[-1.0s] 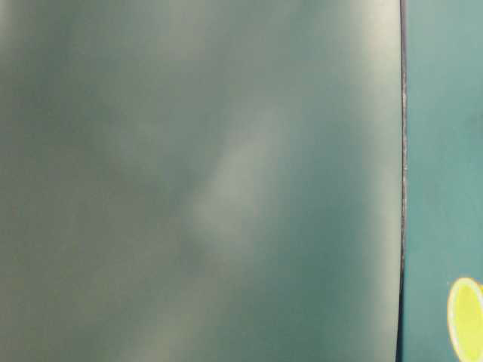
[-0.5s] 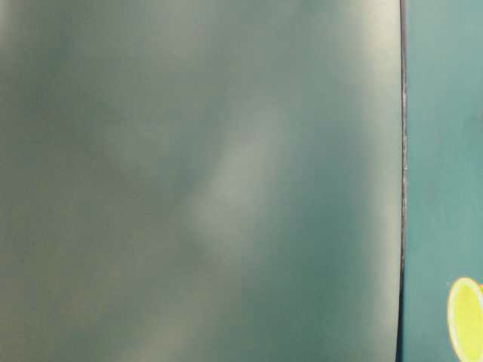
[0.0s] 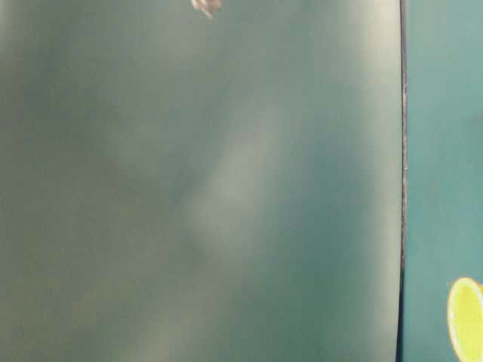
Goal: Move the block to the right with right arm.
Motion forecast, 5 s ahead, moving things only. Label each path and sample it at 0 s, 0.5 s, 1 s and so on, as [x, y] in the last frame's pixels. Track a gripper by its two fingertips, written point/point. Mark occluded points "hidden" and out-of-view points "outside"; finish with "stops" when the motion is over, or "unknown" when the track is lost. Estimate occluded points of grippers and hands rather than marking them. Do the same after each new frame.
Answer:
orange block: hidden hidden hidden hidden hidden [472, 60] [413, 49] hidden hidden hidden hidden
black robot gripper: [212, 15]/[198, 8] [342, 72]/[322, 72] [454, 85]/[431, 88] [481, 72]/[466, 72] [481, 61]/[478, 60] [481, 56]/[472, 62] [423, 49]/[402, 58] outside outside outside outside

